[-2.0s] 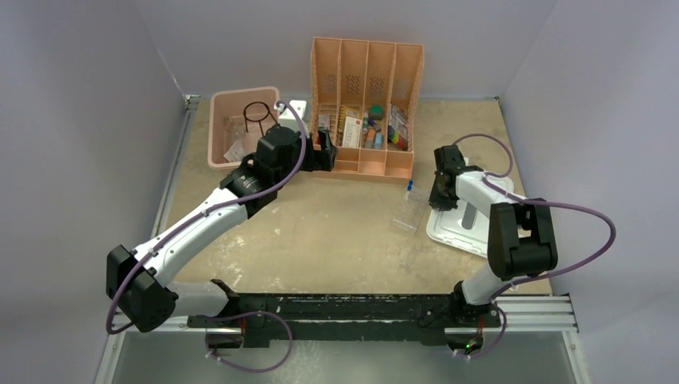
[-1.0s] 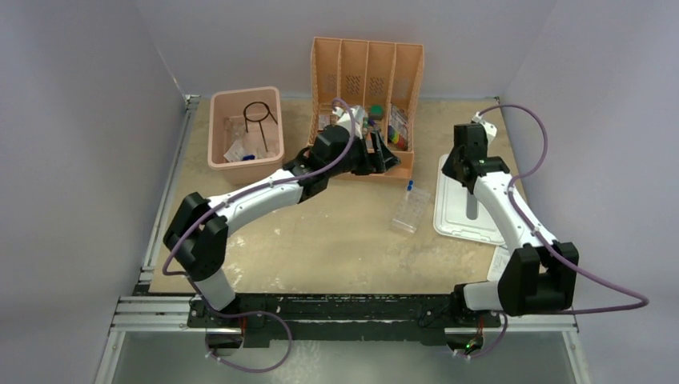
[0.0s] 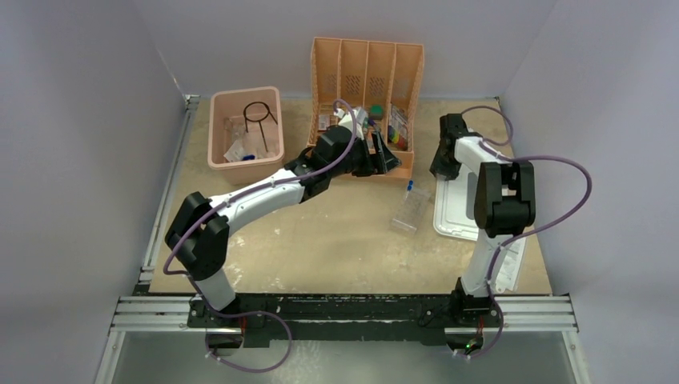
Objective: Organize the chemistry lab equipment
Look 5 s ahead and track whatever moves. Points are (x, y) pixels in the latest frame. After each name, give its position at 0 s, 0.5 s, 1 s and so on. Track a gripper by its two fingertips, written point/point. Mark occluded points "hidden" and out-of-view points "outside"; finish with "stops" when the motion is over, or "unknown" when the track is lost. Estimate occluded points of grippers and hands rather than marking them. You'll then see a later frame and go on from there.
white plastic lid with grey strip: (472, 198) (470, 196) (477, 187) (471, 177) (458, 173) (439, 158) (397, 81) (276, 65) (248, 102) (248, 114) (245, 118)
robot's left gripper: (380, 163)/(400, 162) (387, 156)/(407, 155) (401, 160)/(422, 160) (418, 179)/(436, 180) (422, 189)/(427, 190) (408, 163)/(411, 163) (354, 91)/(354, 90) (245, 82)/(246, 79) (218, 115)/(219, 111) (221, 124)/(222, 120) (213, 130)/(214, 125)
robot's right gripper: (437, 175)/(446, 178) (447, 167)/(449, 167) (454, 150)/(456, 151) (452, 140)/(453, 140) (440, 140)/(442, 141) (433, 116)/(450, 126) (441, 80)/(459, 90) (389, 90)/(407, 97) (331, 94)/(349, 96) (296, 119)/(313, 118) (285, 131)/(302, 127)

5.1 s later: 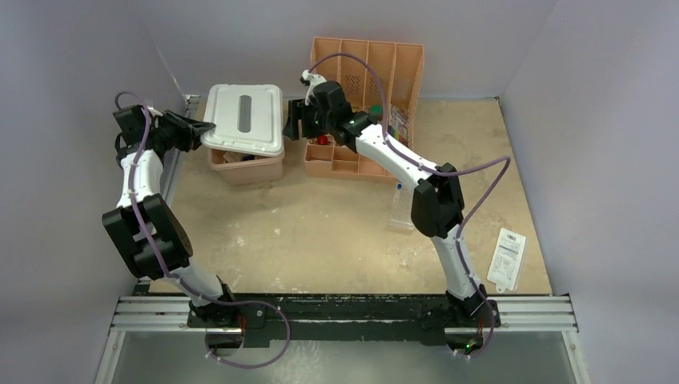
robot's left gripper: (211, 131)/(212, 126) (202, 153)/(208, 139) (201, 156)/(211, 143) (203, 161)/(212, 152) (204, 163)/(213, 154) (199, 156)/(212, 147) (201, 136)/(211, 129) (228, 119)/(234, 115) (227, 128)/(234, 124) (215, 122)/(232, 112) (184, 140)/(208, 126)
robot's right gripper: (283, 133)/(301, 129) (280, 138)/(297, 134) (276, 134)/(294, 129) (274, 148)/(288, 144) (276, 150)/(290, 147) (277, 147)/(296, 144) (284, 128)/(305, 123) (306, 159)/(327, 154) (327, 161)/(349, 157) (380, 155)/(406, 155) (435, 146)/(472, 152)

